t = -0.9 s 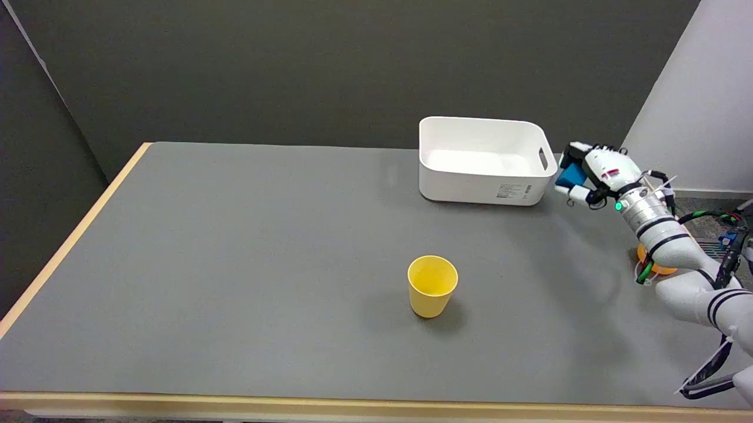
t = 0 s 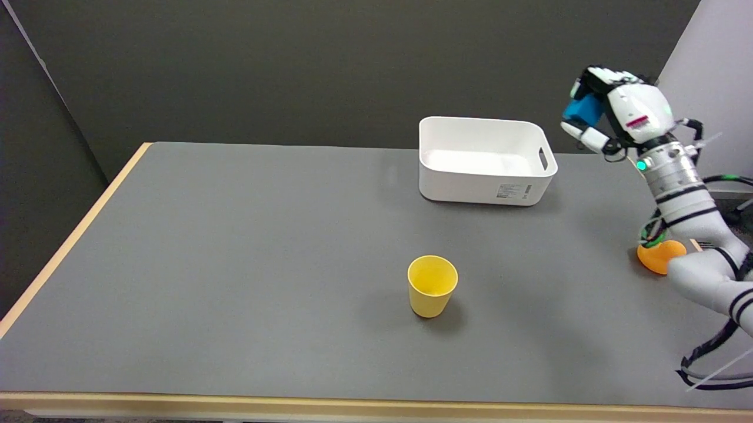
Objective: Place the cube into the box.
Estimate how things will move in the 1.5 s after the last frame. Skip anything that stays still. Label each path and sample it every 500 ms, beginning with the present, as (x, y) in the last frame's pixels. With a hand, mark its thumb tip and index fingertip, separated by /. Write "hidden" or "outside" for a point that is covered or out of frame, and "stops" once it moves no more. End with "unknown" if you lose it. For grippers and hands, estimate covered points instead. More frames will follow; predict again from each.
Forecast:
blue cube: (584, 110) (521, 118) (481, 132) (476, 147)
robot hand: (564, 125)/(573, 96) (505, 131)/(510, 105) (468, 142)/(470, 112) (464, 153)/(465, 115)

